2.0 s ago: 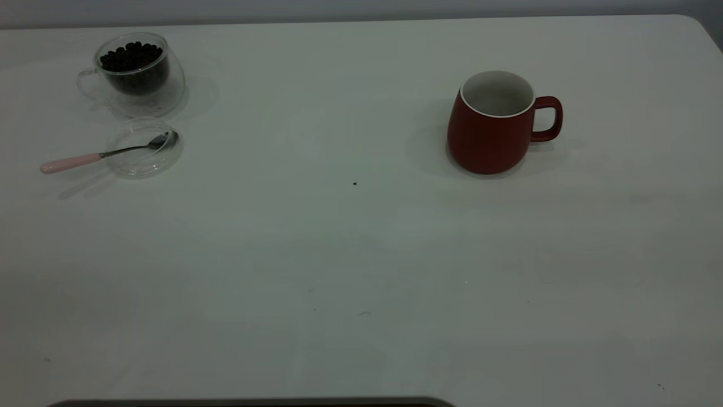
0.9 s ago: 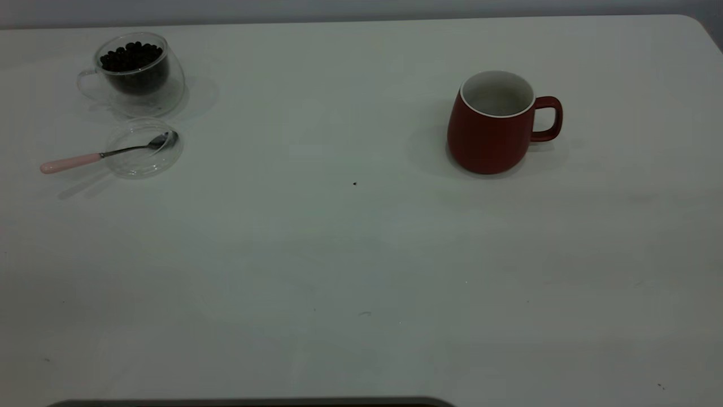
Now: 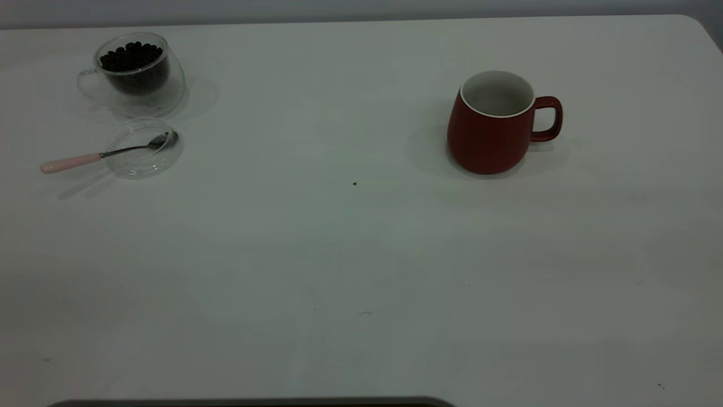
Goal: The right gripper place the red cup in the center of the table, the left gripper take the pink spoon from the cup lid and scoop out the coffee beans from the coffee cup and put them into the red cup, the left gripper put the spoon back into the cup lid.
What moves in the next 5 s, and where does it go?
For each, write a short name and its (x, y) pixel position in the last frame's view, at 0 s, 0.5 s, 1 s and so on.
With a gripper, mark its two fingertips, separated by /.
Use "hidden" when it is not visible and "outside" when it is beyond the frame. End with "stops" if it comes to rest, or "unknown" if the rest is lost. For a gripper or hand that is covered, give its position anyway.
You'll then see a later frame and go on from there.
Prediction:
red cup: (498, 122) (498, 122) (498, 122) (498, 122) (476, 121) (382, 128) (312, 131) stops
robot's right gripper: outside outside (693, 65)/(711, 37) (590, 112)/(597, 81) (535, 122)/(537, 88) (415, 150)/(421, 113) (334, 141)/(350, 103) outside outside outside outside

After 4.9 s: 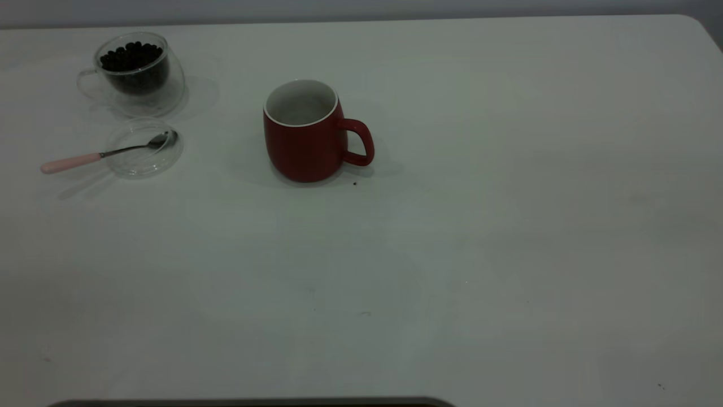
robot's left gripper: outside outside outside outside outside outside outside outside outside outside (0, 211)/(16, 165)

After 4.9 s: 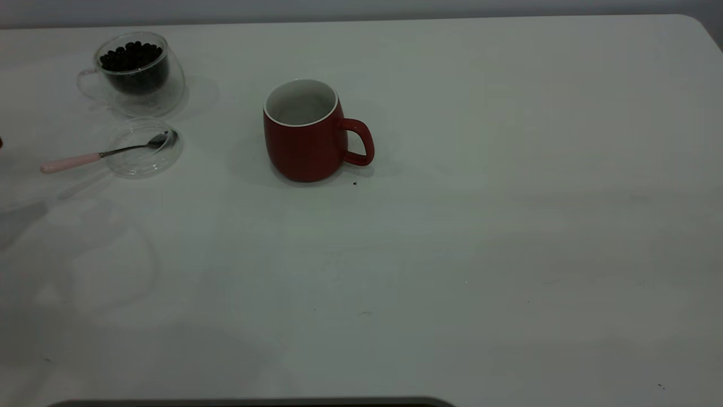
pink-handled spoon: (110, 153) (110, 153) (110, 153) (111, 151) (110, 146) (100, 133) (90, 120) (56, 82) (50, 50) (61, 23) (76, 45)
robot's left gripper: outside/(9, 160) (26, 204)/(38, 160) (60, 206)/(70, 164) (80, 190)/(88, 150) (88, 180)/(93, 151) (87, 164)/(89, 154) (74, 149)/(76, 142) outside/(1, 83) outside (22, 28)/(25, 23) (47, 58)/(50, 53)

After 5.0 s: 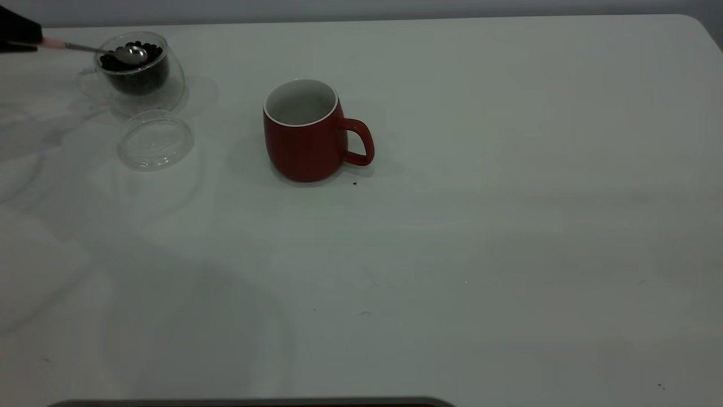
pink-handled spoon: (77, 47) (89, 56) (75, 61) (70, 61) (72, 52) (76, 41) (93, 30) (116, 24) (165, 38) (214, 52) (239, 66)
robot's left gripper: (49, 61)/(52, 56) (58, 72)/(60, 65) (28, 76)/(29, 68) (40, 86)/(40, 79) (43, 72)/(41, 63) (37, 72)/(36, 62) (51, 74)/(50, 64) (94, 43)/(93, 33) (171, 51)/(171, 42) (197, 67)/(198, 58) (208, 76)/(210, 68)

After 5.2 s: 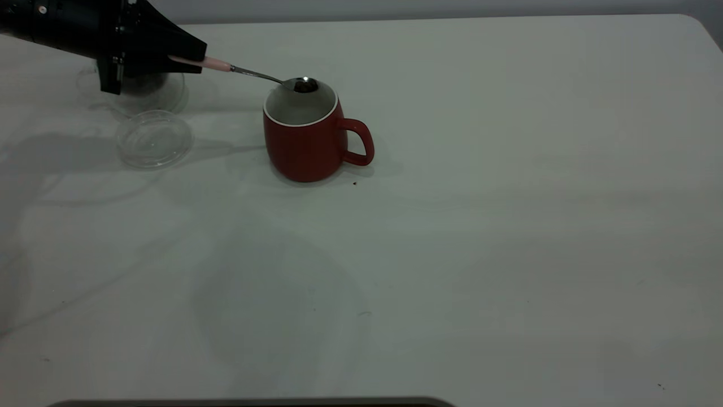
pink-handled spoon: (244, 72) (253, 75) (259, 72) (182, 89) (106, 105) (74, 117) (98, 123) (121, 130) (134, 134) (140, 141) (141, 142)
clear glass cup lid: (155, 140) (155, 140) (155, 140) (155, 140) (155, 140) (157, 140) (162, 140) (167, 140) (175, 143) stops
robot's left gripper: (213, 81)/(215, 73) (221, 80)/(222, 77) (226, 77)/(227, 75) (77, 30)/(78, 23) outside (32, 142)/(33, 135) (72, 156)/(74, 150) (102, 155)/(104, 148) (107, 157)/(110, 149) (103, 165)/(110, 148) (95, 164)/(106, 138)

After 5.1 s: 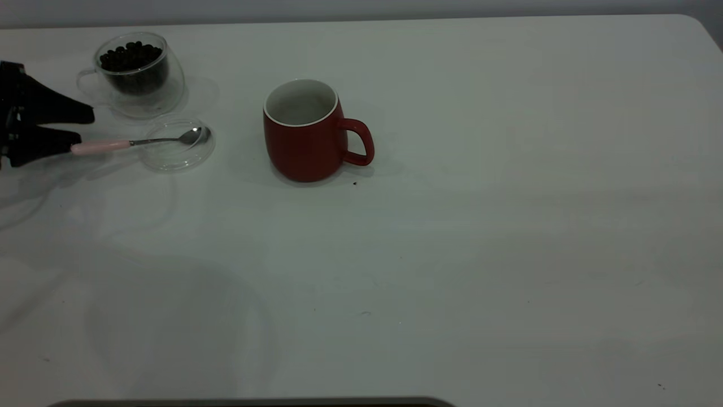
robot's left gripper: (90, 159)/(102, 132) (47, 87)/(67, 62) outside outside outside outside outside outside outside outside outside

